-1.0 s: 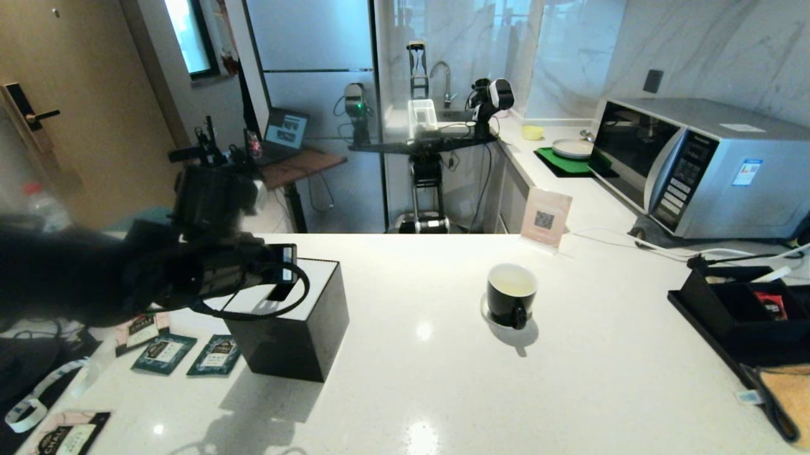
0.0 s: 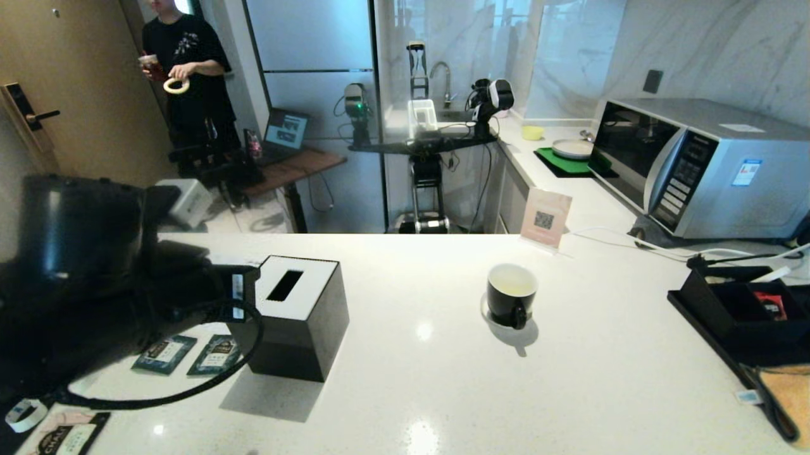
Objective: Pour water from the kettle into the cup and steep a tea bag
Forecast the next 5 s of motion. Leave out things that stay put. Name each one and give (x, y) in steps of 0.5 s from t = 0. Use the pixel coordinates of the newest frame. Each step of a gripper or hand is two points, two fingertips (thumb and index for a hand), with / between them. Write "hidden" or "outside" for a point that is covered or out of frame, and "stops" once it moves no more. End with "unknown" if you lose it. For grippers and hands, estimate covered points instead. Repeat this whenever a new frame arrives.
cream tape ring: (176, 85) (131, 98) (86, 111) (44, 123) hidden hidden hidden hidden (15, 18) hidden hidden
plastic cup with red drink: (152, 68) (101, 80) (49, 92) (1, 104) hidden hidden hidden hidden (70, 99) hidden hidden
hand on the left: (151, 58)/(156, 64) outside outside outside outside outside outside outside (68, 87)/(82, 92) outside outside
hand on the right: (173, 75)/(170, 80) (129, 86)/(123, 91) (84, 97)/(76, 103) (42, 107)/(32, 114) outside outside outside outside (13, 20)/(8, 10) outside outside
robot's left gripper: (258, 268)/(260, 268) (216, 286)/(218, 286) (148, 353)/(150, 353) (105, 412)/(107, 413) (97, 433)/(99, 433) (49, 451)/(51, 451) outside stops

